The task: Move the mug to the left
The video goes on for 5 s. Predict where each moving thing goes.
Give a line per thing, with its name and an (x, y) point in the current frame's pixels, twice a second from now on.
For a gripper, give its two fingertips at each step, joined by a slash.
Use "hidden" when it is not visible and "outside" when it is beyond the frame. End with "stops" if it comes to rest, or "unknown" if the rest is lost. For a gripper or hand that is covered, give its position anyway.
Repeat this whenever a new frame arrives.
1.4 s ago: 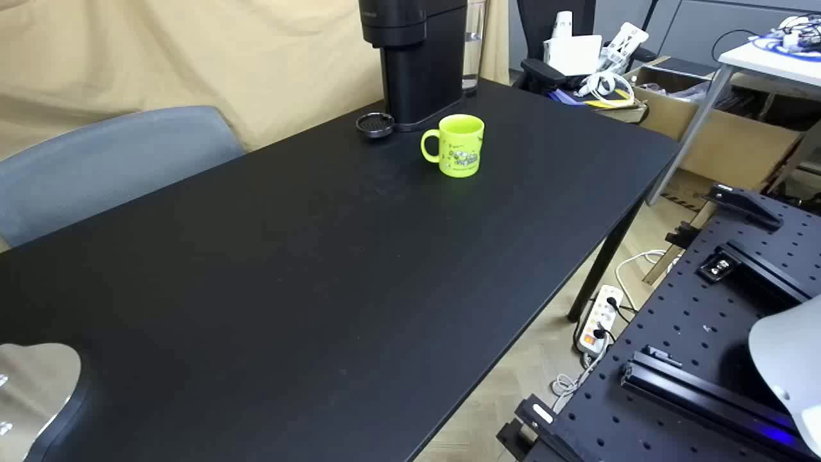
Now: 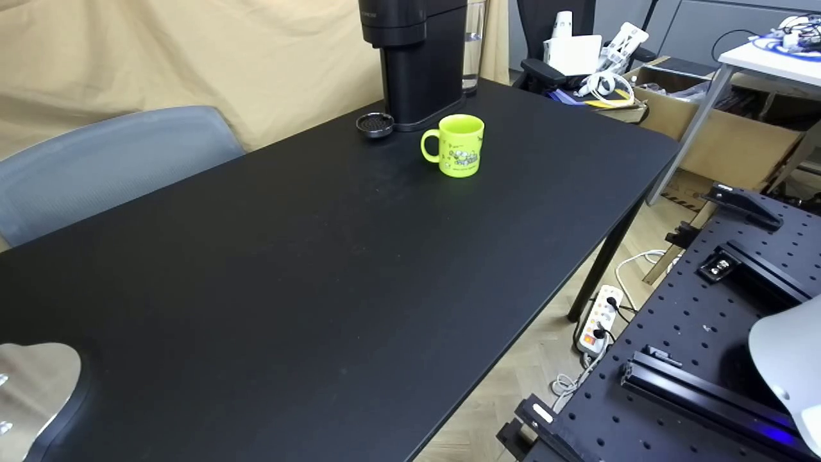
lime green mug: (455, 145) (455, 145) (455, 145) (455, 145) (455, 145) (455, 145) (455, 145) (455, 145) (455, 145) (446, 141) (429, 135)
gripper: outside outside outside outside/(488, 5) (498, 44)/(474, 62) (474, 77)/(450, 96) (468, 86)/(443, 105) (471, 116)/(449, 136) (468, 138)/(453, 152) (459, 144)/(456, 147) (457, 142)/(456, 144)

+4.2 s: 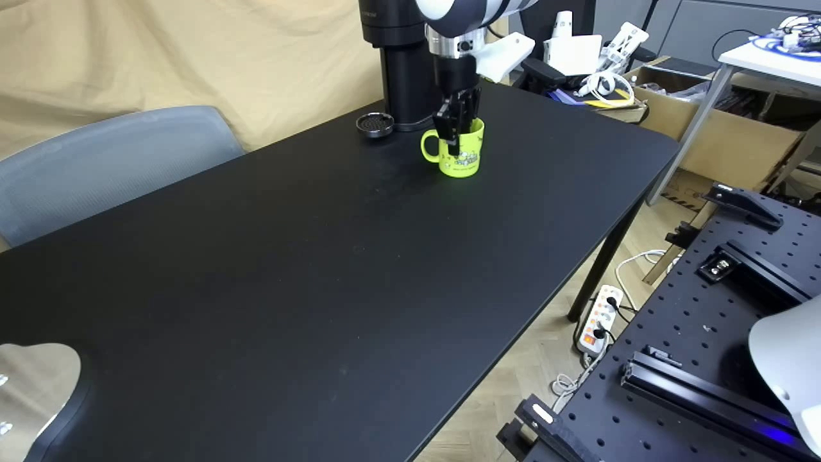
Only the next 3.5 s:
lime green mug: (455, 145) (439, 139) (422, 132) (403, 133) (376, 163) (371, 179) stops
gripper: (464, 142)/(454, 151) (459, 144)/(458, 146) (446, 135)/(444, 138) (399, 133)/(397, 135) (376, 165)/(375, 168) (371, 184)/(370, 186) (371, 183)/(368, 191) (374, 171)/(367, 193)

